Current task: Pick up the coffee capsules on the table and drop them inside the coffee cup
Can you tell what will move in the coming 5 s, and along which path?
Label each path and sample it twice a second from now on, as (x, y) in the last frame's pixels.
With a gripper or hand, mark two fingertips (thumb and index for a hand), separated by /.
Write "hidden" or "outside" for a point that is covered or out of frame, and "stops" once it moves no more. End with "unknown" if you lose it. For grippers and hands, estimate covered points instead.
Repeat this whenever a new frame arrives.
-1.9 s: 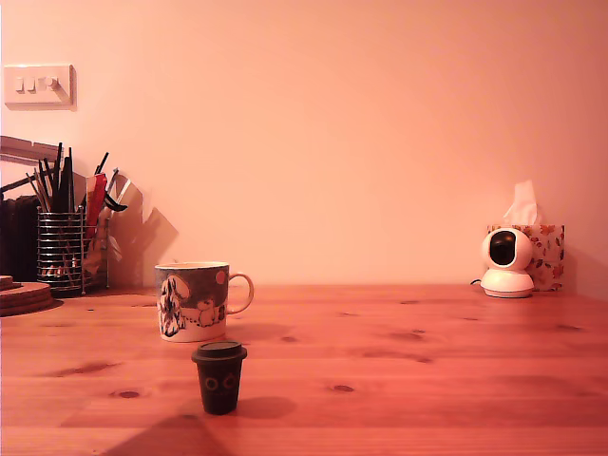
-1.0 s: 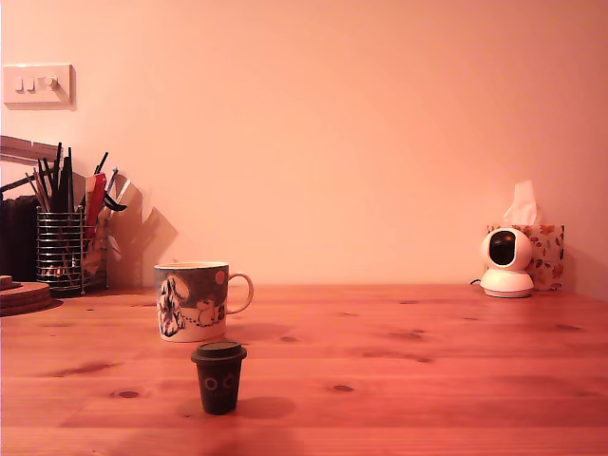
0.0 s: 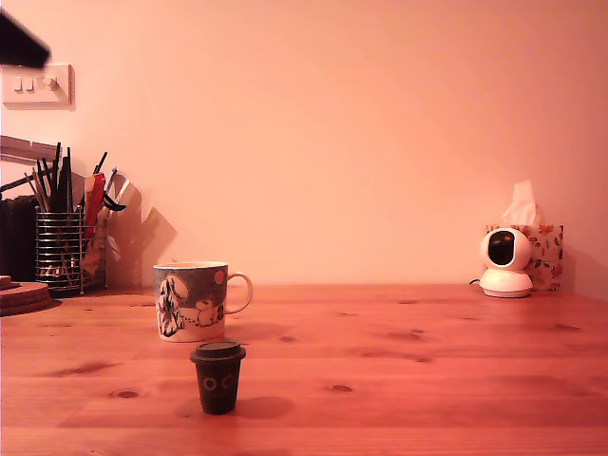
gripper: (41, 62)/(41, 62) (22, 163)/(20, 162) (54, 249)/(34, 250) (57, 264)/(42, 259) (69, 255)/(65, 251) (100, 249)/(109, 252) (126, 307)/(140, 319) (161, 354)/(173, 378) (181, 393)/(193, 425) (230, 386)/(245, 414) (234, 391)/(244, 408)

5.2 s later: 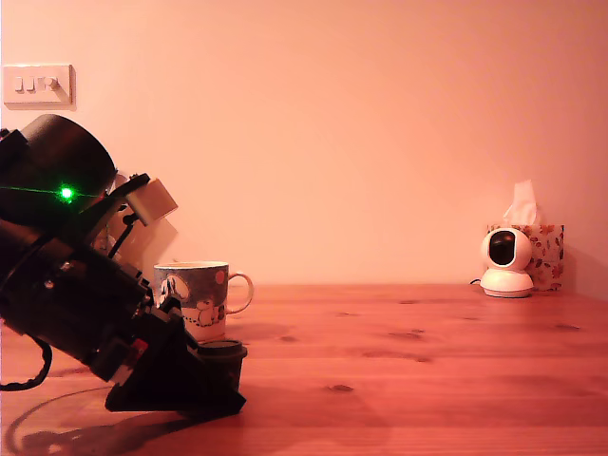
black coffee capsule: (220, 377) (210, 326) (185, 264) (158, 208) (138, 166) (143, 184) (160, 210) (171, 227) stops
gripper: (236, 394)/(242, 405) (231, 371)/(240, 376) (194, 291)/(207, 290) (170, 227)/(186, 221) (137, 187)/(154, 180) (149, 210)/(167, 204) (167, 224)/(183, 219) (173, 251)/(189, 247) stops

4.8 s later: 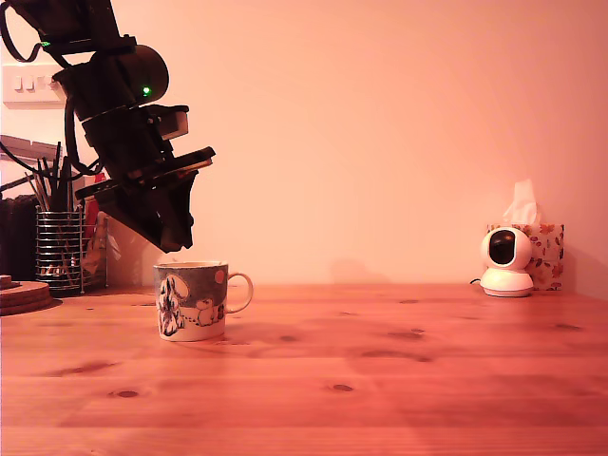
brown coffee capsule: hidden hidden hidden hidden hidden (231, 352) (216, 345) stops
human hand: outside outside outside (574, 448)/(558, 391) (422, 374)/(377, 364) (304, 315)/(239, 321) outside outside outside outside outside
gripper: (173, 251)/(189, 248) (166, 252)/(199, 245) (184, 245)/(191, 243) (197, 172)/(198, 171) (129, 169)/(130, 169) (71, 164)/(72, 163) (58, 144)/(59, 144) (51, 175)/(52, 175) (34, 197)/(35, 197) (7, 215)/(44, 202) (19, 230)/(69, 216)

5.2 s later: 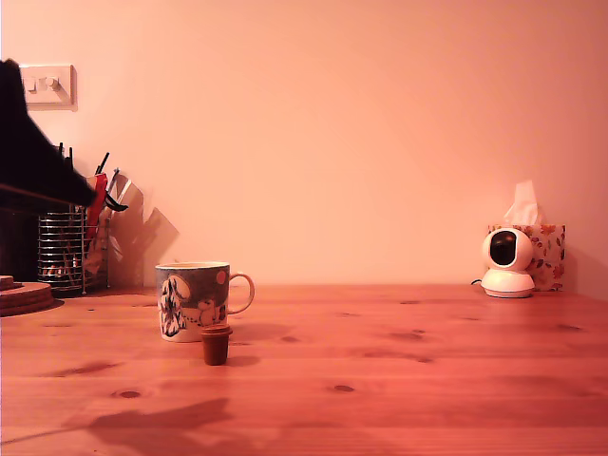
gripper: (51, 212)/(92, 199) (85, 299)/(120, 300) (112, 322)/(146, 330) (125, 320)/(159, 330) (122, 322)/(156, 333) (132, 317)/(165, 328) (142, 342)/(177, 354) (179, 338)/(213, 347) (206, 339)/(239, 348) (214, 343)/(243, 350) (225, 345)/(237, 348)

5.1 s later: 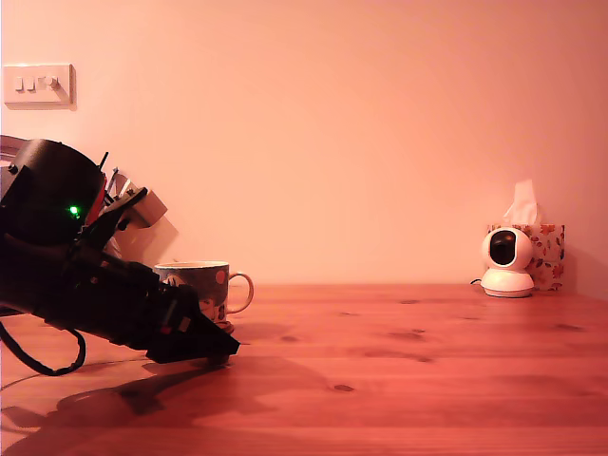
brown coffee capsule: (219, 344) (219, 344) (195, 299) (174, 251) (159, 206) (145, 199) (136, 190) (155, 208) (172, 245) (189, 243) hidden
gripper: (225, 345)/(237, 348) (224, 346)/(237, 349) (209, 295)/(222, 295) (178, 253)/(194, 249) (160, 210)/(178, 204) (147, 209)/(166, 203) (134, 200)/(154, 193) (157, 222)/(176, 216) (174, 259)/(193, 254) (188, 256)/(206, 251) (182, 257)/(216, 248)

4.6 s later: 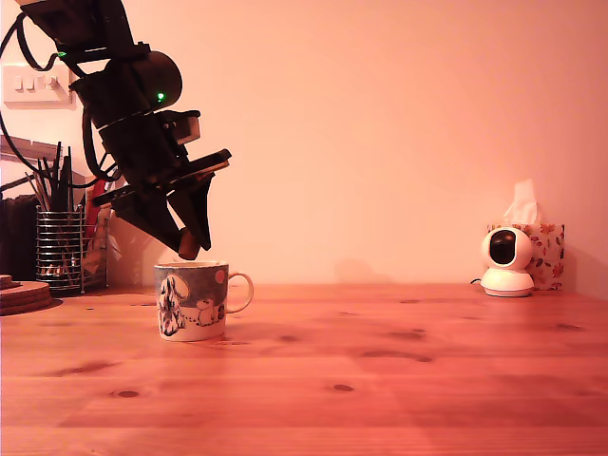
blue coffee capsule: hidden hidden hidden hidden (99, 344) (47, 334) stops
gripper: (189, 255)/(207, 250) (184, 256)/(213, 248) (205, 190)/(205, 190) (154, 180)/(154, 180) (95, 230)/(95, 230) (66, 180)/(67, 179) (51, 157)/(51, 156) (8, 136)/(8, 136) outside outside outside

